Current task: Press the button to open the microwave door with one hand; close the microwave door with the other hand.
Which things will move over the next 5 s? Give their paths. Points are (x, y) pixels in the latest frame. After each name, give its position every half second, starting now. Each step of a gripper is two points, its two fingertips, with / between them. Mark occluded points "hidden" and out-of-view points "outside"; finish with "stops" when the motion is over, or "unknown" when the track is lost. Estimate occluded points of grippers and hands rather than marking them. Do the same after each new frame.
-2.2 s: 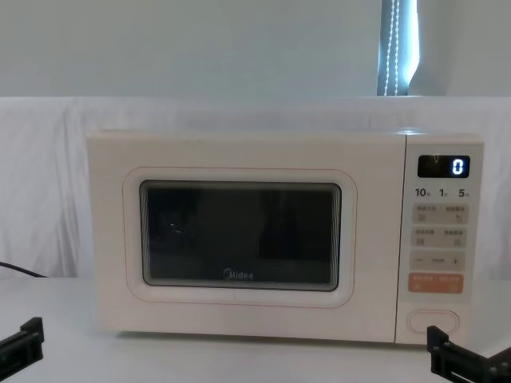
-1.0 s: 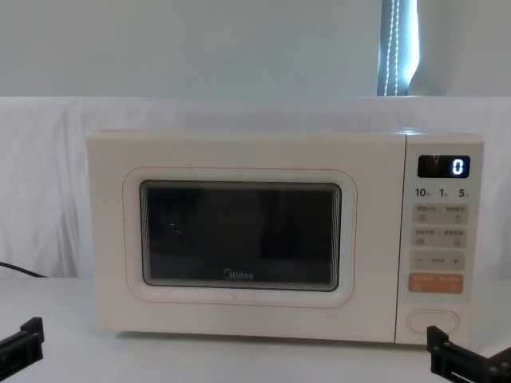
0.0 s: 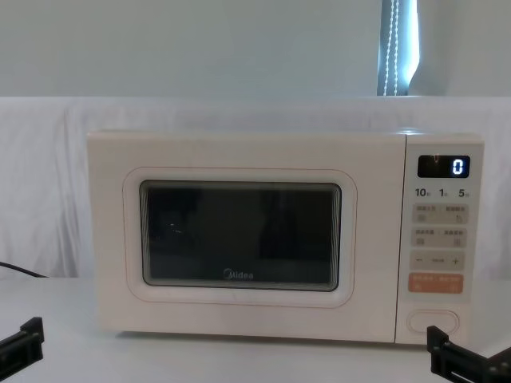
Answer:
right gripper: (432, 337)/(509, 323) (438, 335)/(509, 321) (458, 332)/(493, 325) (474, 332)/(485, 330) (479, 332)/(488, 331) (479, 333)/(488, 331) (466, 332)/(475, 331) (454, 332)/(463, 330) (444, 330)/(452, 328) (437, 327)/(445, 325) (431, 323)/(439, 321)

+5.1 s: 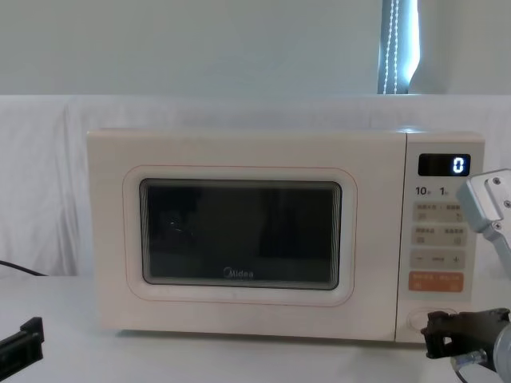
cream microwave door: (246, 236) (246, 236) (246, 236) (245, 236) (244, 236) (234, 251) (197, 264) (127, 266) (111, 266) stops
right gripper: (430, 322)/(438, 321) (432, 323)/(440, 322) (431, 322)/(439, 321) (428, 322)/(436, 320) (425, 321)/(433, 319) (424, 320)/(432, 318) (425, 319)/(433, 318) (426, 319)/(434, 317) (418, 317)/(426, 315) (418, 312)/(427, 310) (442, 306)/(479, 297)

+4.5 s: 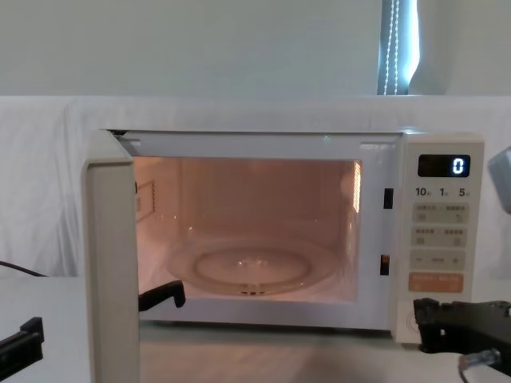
right gripper: (418, 312)/(427, 310) (442, 306)/(479, 297) (477, 318)/(509, 306) (486, 323)/(509, 311) (492, 328)/(509, 315) stops

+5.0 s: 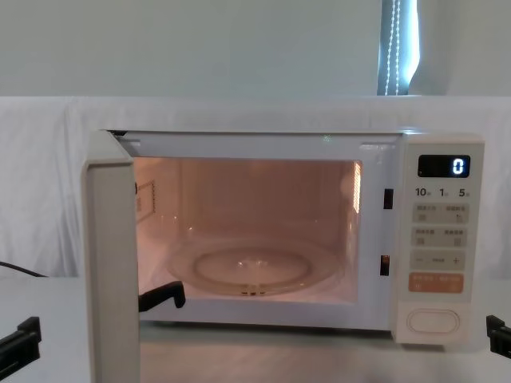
cream microwave door: (111, 266) (111, 266) (111, 266) (111, 266) (111, 266) (111, 266) (111, 266) (111, 266) (131, 266) (177, 266) (220, 263)
left gripper: (36, 329)/(0, 322) (16, 330)/(0, 324) (0, 331)/(0, 326) outside outside outside outside (79, 199)/(74, 199) (98, 197)/(93, 197) (145, 186)/(140, 186) (189, 190)/(184, 189)

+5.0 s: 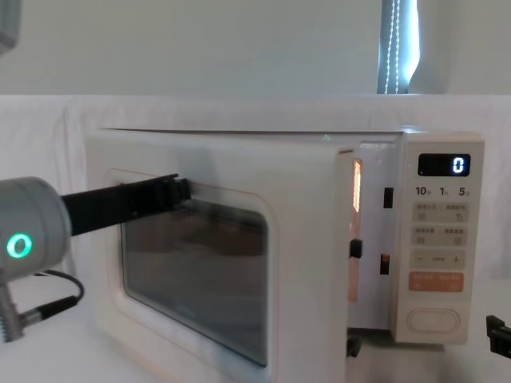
cream microwave door: (220, 263) (240, 256) (245, 248) (248, 241) (247, 239) (247, 238) stops
left gripper: (189, 190)/(184, 189) (224, 180)/(219, 180) (241, 174)/(236, 175) (252, 177)/(247, 178) (256, 170)/(251, 171) (261, 163)/(256, 164) (265, 160)/(260, 161) (266, 160)/(261, 160) (266, 159)/(261, 160) (261, 165)/(256, 165) (214, 165)/(208, 165)

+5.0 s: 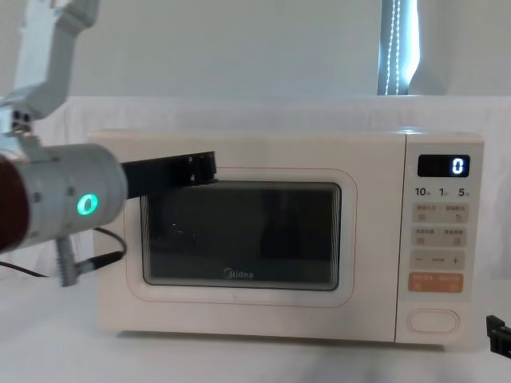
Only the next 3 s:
left gripper: (214, 165)/(208, 165) (181, 204)/(148, 204) (147, 242)/(88, 242) (128, 270)/(57, 271) (119, 290)/(45, 293) stops

